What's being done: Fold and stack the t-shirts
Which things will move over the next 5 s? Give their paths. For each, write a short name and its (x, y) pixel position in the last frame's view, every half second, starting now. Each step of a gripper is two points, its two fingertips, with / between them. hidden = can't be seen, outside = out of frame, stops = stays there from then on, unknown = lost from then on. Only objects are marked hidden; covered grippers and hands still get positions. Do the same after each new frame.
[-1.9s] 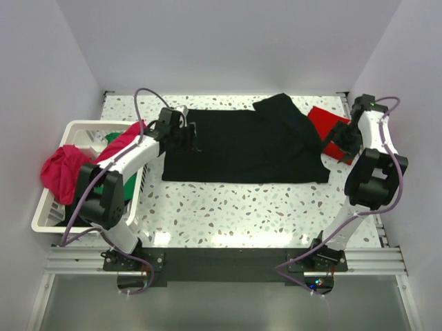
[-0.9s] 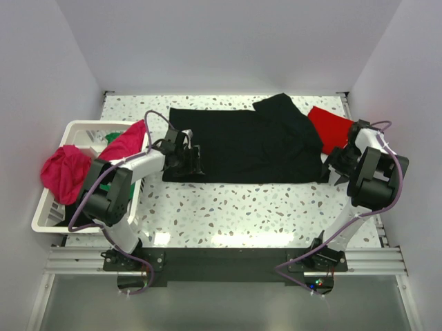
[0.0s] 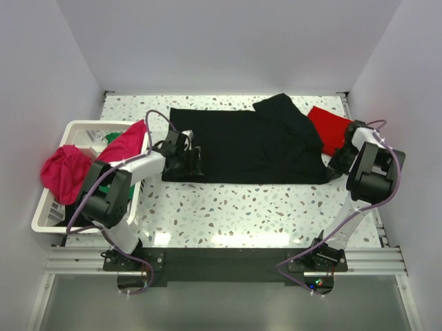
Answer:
black t-shirt: (247, 145) (245, 146) (244, 146) (244, 150) (244, 163) stops
robot's left gripper: (186, 175)/(202, 173) (181, 176)/(198, 174) (190, 161)/(207, 158) (186, 175)/(202, 172) (184, 192)/(201, 189) (213, 154)/(229, 153) (253, 160)/(264, 163) (260, 164)/(268, 167) (262, 164)/(267, 166) (261, 164)/(261, 164) (258, 161)/(258, 161)
robot's right gripper: (328, 181)/(329, 181) (329, 176)/(341, 182) (293, 155)/(305, 161) (288, 170)/(299, 176) (293, 198)/(306, 204) (297, 170)/(311, 176) (293, 174)/(306, 181) (292, 180)/(305, 186) (292, 186)/(305, 192) (294, 190)/(307, 196) (295, 192)/(308, 197)

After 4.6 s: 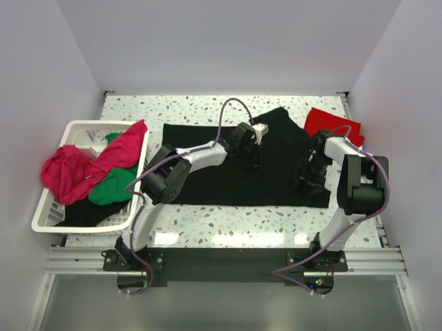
black t-shirt: (244, 163) (244, 163) (244, 163) (244, 165) (245, 173) (247, 189) stops
robot's left gripper: (260, 163)/(260, 163) (258, 162)/(258, 162) (244, 153)/(260, 158) (193, 175)/(211, 176) (189, 189)/(207, 189) (191, 205)/(210, 205) (192, 163)/(214, 162) (190, 145)/(210, 142) stops
robot's right gripper: (294, 191)/(307, 196) (295, 192)/(308, 198) (296, 175)/(310, 181) (287, 175)/(300, 181) (288, 191)/(302, 197) (294, 211)/(310, 217) (298, 144)/(313, 151) (290, 129)/(298, 133) (291, 120)/(299, 123) (287, 126)/(294, 127) (289, 129)/(296, 130)

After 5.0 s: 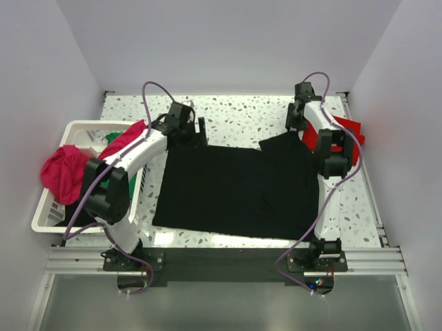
black t-shirt: (247, 189) (247, 189) (247, 189) (248, 188) (248, 188) (248, 188) (248, 188) (250, 184) (255, 174) (255, 178) (256, 186)
robot's left gripper: (187, 147)/(207, 143) (186, 148)/(206, 144) (181, 135)/(198, 132) (171, 136)/(182, 134) (174, 140)/(181, 139) (173, 139)/(179, 138) (176, 138)/(177, 138) (180, 136)/(180, 136) (188, 120)/(188, 120) (184, 131)/(184, 131) (176, 150)/(176, 150)
robot's right gripper: (289, 129)/(297, 130) (293, 131)/(293, 131) (299, 130)/(299, 130) (308, 133)/(308, 133) (308, 133)/(308, 133) (307, 133)/(307, 133) (307, 133)/(307, 133) (306, 122)/(306, 122) (314, 107)/(314, 107) (319, 131)/(319, 131) (319, 174)/(319, 174)

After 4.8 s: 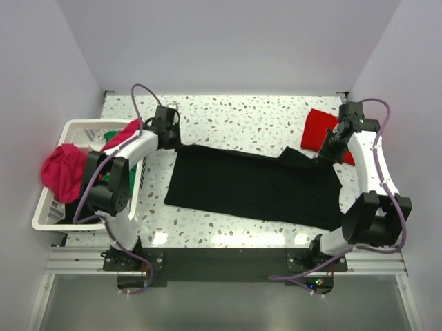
black t-shirt: (256, 185) (256, 189) (256, 191) (256, 192) (256, 192) (253, 191) (239, 193) (228, 188) (223, 183) stops
robot's left gripper: (179, 145)/(179, 145) (173, 157)/(173, 157) (164, 167)/(176, 164) (186, 164)/(199, 162) (196, 161)/(207, 159) (185, 174)/(197, 171) (164, 200)/(179, 195) (162, 191)/(177, 186) (173, 185)/(188, 181) (177, 183)/(192, 180) (181, 192)/(195, 190)
robot's right gripper: (318, 163)/(318, 163) (321, 186)/(321, 186) (313, 200)/(324, 205) (309, 195)/(323, 202) (303, 179)/(316, 187) (296, 176)/(309, 182) (276, 164)/(289, 168) (254, 136)/(266, 140) (263, 120)/(276, 124) (267, 131)/(280, 135) (266, 150)/(279, 154)

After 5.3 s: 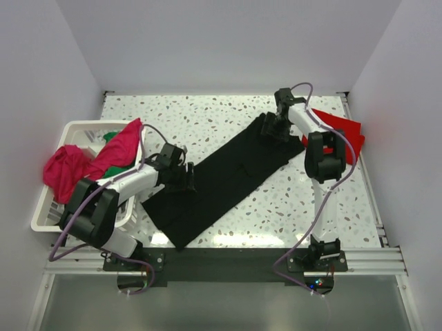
black t-shirt: (222, 179) (230, 173) (245, 173) (254, 173) stops
robot's left gripper: (181, 192)/(195, 190) (196, 195)/(211, 193) (234, 206)/(249, 204) (227, 200)/(245, 200) (208, 210)/(223, 213) (202, 224)/(215, 226) (203, 228)/(216, 230) (204, 229)/(218, 231) (209, 228)/(223, 230) (219, 232)/(229, 234) (221, 237)/(225, 237)
robot's right gripper: (263, 141)/(275, 145) (252, 118)/(263, 123) (250, 111)/(260, 116) (251, 112)/(262, 117) (269, 159)/(283, 162) (279, 218)/(290, 221) (284, 233)/(291, 235) (281, 241)/(288, 243) (282, 241)/(283, 242) stops

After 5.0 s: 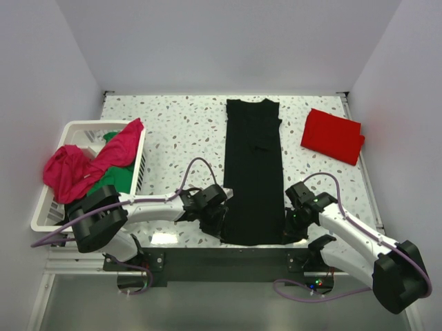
black t-shirt: (254, 173) (254, 173) (254, 170) (253, 161) (253, 153) (255, 147) (255, 144) stops
robot's left gripper: (221, 237)/(225, 238) (223, 239)/(223, 239) (229, 228)/(229, 228) (227, 208)/(227, 208) (227, 183)/(227, 183) (230, 159)/(230, 159) (230, 149)/(230, 149) (222, 144)/(237, 142) (219, 160)/(233, 159) (224, 177)/(236, 175) (225, 176)/(237, 174)
robot's right gripper: (282, 242)/(283, 243) (283, 243)/(283, 243) (283, 230)/(283, 230) (280, 208)/(280, 208) (275, 180)/(275, 180) (281, 155)/(281, 155) (278, 139)/(278, 139) (276, 133)/(292, 138) (277, 146)/(291, 150) (286, 169)/(295, 172) (285, 176)/(292, 178)

